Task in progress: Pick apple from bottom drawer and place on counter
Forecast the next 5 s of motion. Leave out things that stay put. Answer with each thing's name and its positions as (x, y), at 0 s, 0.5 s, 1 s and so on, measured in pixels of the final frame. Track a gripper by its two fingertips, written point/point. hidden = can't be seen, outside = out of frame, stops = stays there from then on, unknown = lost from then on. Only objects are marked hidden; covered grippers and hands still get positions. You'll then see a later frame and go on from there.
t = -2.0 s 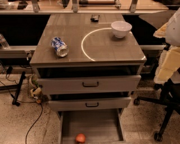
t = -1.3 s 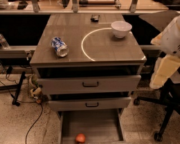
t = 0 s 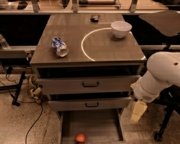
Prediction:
robot gripper with yellow fingers: (133, 122)/(131, 86) (131, 129)/(129, 95) (128, 129)/(127, 97) (116, 134)/(122, 106) (108, 135)/(116, 112) (105, 135)/(114, 114) (102, 136)/(111, 116) (99, 136)/(109, 119) (98, 135)/(108, 121) (97, 136)/(107, 124) (95, 136)/(105, 126)

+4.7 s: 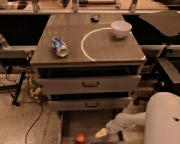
robot gripper with yellow fingers: (96, 136)/(106, 125) (95, 136)/(105, 126) (91, 137)/(101, 128) (85, 139)/(96, 130) (80, 140)/(91, 132) (76, 139)/(86, 134) (74, 138)/(84, 134) (73, 139)/(83, 134) (72, 140)/(82, 135) stops

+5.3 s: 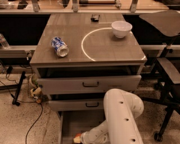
red apple: (80, 138) (81, 136) (82, 133) (82, 131) (81, 129) (87, 123) (95, 118) (101, 115) (102, 114) (103, 112) (107, 108)
robot gripper with yellow fingers: (74, 140)/(81, 135) (76, 139)/(83, 133) (77, 136)/(85, 130) (77, 135)/(85, 127) (76, 134)/(84, 125) (82, 128)/(90, 118) (90, 123)/(98, 112) (95, 120)/(105, 108) (96, 119)/(105, 107) (97, 118)/(107, 105) (100, 115)/(111, 101)

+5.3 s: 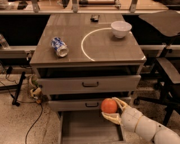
red apple: (109, 106) (110, 86) (115, 68) (115, 56) (112, 47) (104, 44) (98, 43) (95, 44) (94, 46) (93, 47) (94, 47)
robot gripper with yellow fingers: (102, 113)/(113, 98) (103, 93)/(115, 79) (107, 75)/(120, 60) (107, 63)/(120, 48) (104, 54)/(118, 39) (96, 51)/(109, 36) (91, 50)/(103, 35) (87, 51)/(99, 37) (87, 52)/(99, 39) (86, 55)/(103, 39) (84, 59)/(109, 37)

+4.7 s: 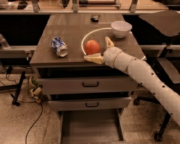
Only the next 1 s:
robot gripper with yellow fingers: (85, 57)/(107, 37) (88, 59)/(111, 36) (98, 59)/(119, 36)

